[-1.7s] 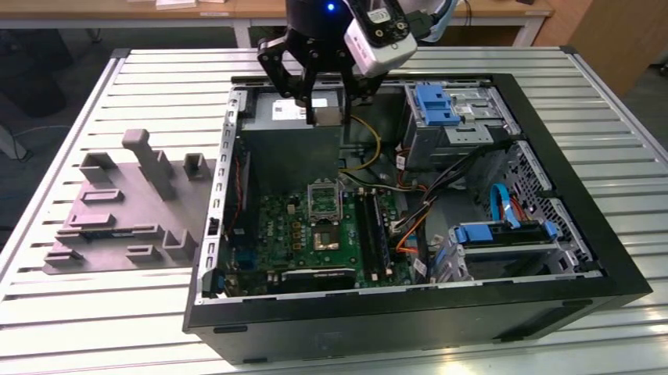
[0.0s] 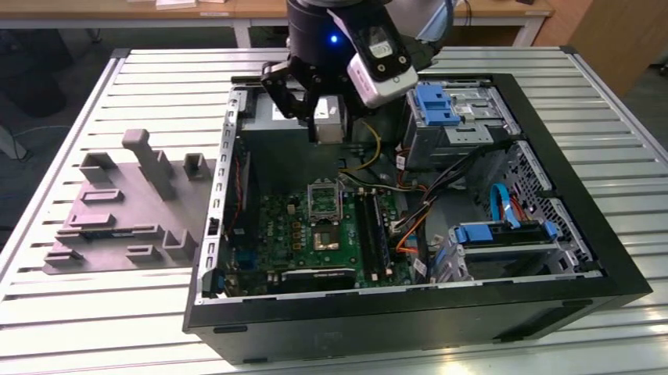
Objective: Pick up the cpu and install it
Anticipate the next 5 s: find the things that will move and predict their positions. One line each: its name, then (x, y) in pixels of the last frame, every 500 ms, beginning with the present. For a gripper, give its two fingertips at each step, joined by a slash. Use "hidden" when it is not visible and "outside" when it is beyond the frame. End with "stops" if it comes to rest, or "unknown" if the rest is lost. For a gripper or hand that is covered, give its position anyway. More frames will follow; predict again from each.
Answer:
square silver CPU: (330, 133) (330, 142) (329, 148) (329, 153) (328, 156) (328, 157) (328, 158) (328, 161) (328, 161) stops
gripper: (347, 141)/(317, 143) (347, 149)/(317, 151) (346, 155)/(317, 156) (346, 159)/(316, 161) (345, 162)/(317, 164) (345, 163)/(317, 165) (345, 165)/(317, 166) (345, 167)/(317, 168) (345, 167)/(317, 168) stops

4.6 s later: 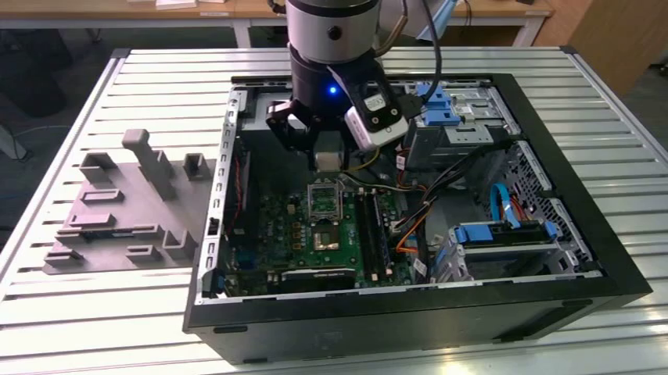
square silver CPU: (328, 161) (327, 167) (327, 173) (327, 177) (327, 182) (327, 186) (327, 191) (327, 196) (327, 200) (327, 205) (327, 210)
gripper: (345, 168)/(317, 169) (344, 173)/(316, 175) (344, 181)/(317, 182) (344, 185)/(317, 187) (344, 189)/(317, 190) (344, 190)/(317, 192) (343, 192)/(317, 193) (344, 198)/(317, 200) (344, 205)/(318, 207) (344, 210)/(318, 212) (344, 215)/(318, 217)

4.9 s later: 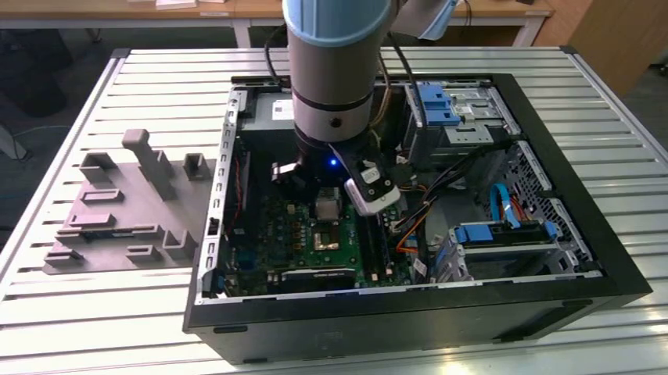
square silver CPU: (327, 209) (327, 215) (328, 220) (328, 225) (328, 229) (327, 230) stops
gripper: (344, 214)/(318, 216) (345, 220)/(319, 222) (345, 226)/(319, 227) (345, 230)/(320, 232) (345, 233)/(320, 235) (345, 235)/(319, 237) (344, 236)/(319, 238) stops

